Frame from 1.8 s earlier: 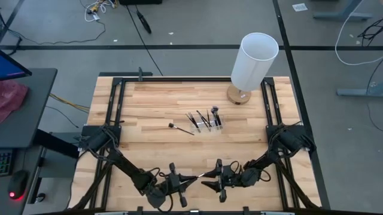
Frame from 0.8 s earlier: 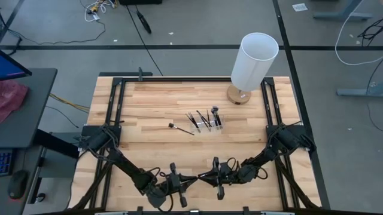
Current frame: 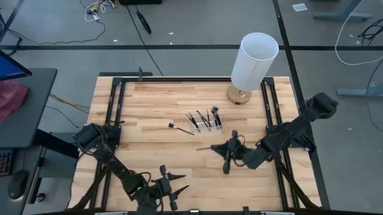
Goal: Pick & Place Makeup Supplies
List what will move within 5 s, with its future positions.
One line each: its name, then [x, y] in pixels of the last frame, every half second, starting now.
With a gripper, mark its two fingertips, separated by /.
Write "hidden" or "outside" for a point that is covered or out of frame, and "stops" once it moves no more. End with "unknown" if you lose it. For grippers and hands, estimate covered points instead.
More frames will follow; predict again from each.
thin makeup brush: [209, 148] [216, 125] [214, 118] [208, 117] [204, 119] stops
robot's left gripper: [186, 176]/[189, 185] [182, 170]/[186, 178] [184, 169]/[187, 176] [184, 169]/[188, 176] [184, 169]/[188, 176] [184, 169]/[188, 176] [184, 169]/[188, 176] [178, 159]/[184, 164] [184, 139]/[190, 142] [178, 132]/[184, 133] [175, 130]/[184, 132]
robot's right gripper: [210, 148]/[211, 147] [214, 126]/[215, 126] [214, 113]/[214, 113] [208, 118]/[209, 117] [208, 119]/[209, 117] [201, 115]/[204, 111] [198, 122]/[200, 118] [214, 169]/[214, 166] [226, 192]/[226, 190] stops

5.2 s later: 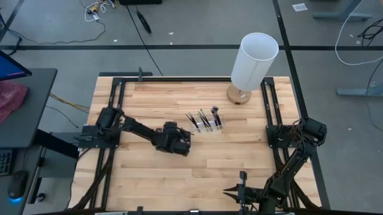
wide-headed makeup brush: [181, 129] [176, 134] [172, 140] [169, 143] [167, 142] hidden [156, 156] [155, 157] [154, 158] [155, 159] [157, 164]
robot's left gripper: [174, 127]/[182, 128] [171, 126]/[180, 127] [163, 133]/[172, 135] [157, 142]/[166, 145] [162, 138]/[171, 139] [158, 145]/[165, 148] [152, 148]/[160, 151] [152, 153]/[159, 156] [152, 153]/[159, 156] [156, 157]/[156, 157] [157, 159]/[158, 160]

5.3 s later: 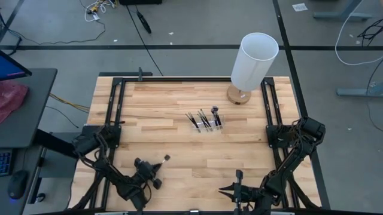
wide-headed makeup brush: [159, 167] [164, 168] [172, 169] [184, 170] [187, 170] [188, 170] [203, 151] [219, 124] [221, 117] stops
robot's left gripper: [160, 164]/[160, 164] [166, 167]/[166, 167] [175, 169]/[175, 169] [187, 168]/[187, 169] [190, 169]/[191, 170] [192, 168]/[192, 169] [191, 169]/[192, 172] stops
robot's right gripper: [219, 191]/[219, 189] [214, 189]/[214, 187] [197, 181]/[198, 175] [195, 174]/[196, 167] [193, 170]/[194, 164] [192, 167]/[192, 165] [196, 160]/[196, 159] [220, 119]/[220, 118] [220, 113]/[221, 112] [218, 116]/[219, 115] [216, 117]/[218, 113]

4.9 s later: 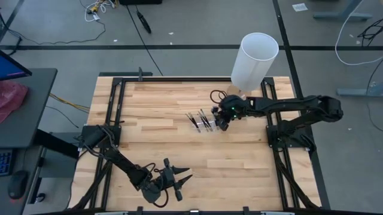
robot's left gripper: [190, 168]/[193, 174] [194, 175]/[195, 181] [171, 150]/[171, 150] [157, 130]/[157, 130] [150, 129]/[150, 129] [146, 124]/[146, 124] stops
robot's right gripper: [216, 117]/[218, 113] [220, 125]/[222, 120] [227, 159]/[226, 153] [234, 174]/[232, 170] [239, 170]/[236, 165] [244, 164]/[241, 160] [248, 149]/[246, 144] [256, 134]/[256, 134] [247, 137]/[247, 137] [242, 132]/[242, 132] [240, 124]/[240, 124]

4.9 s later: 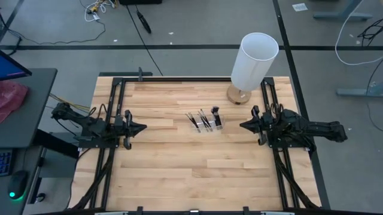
robot's left gripper: [147, 126]/[147, 126] [147, 126]/[147, 126] [147, 126]/[147, 126] [147, 125]/[147, 125] [147, 118]/[147, 118] [148, 132]/[148, 132] [150, 123]/[150, 123] stops

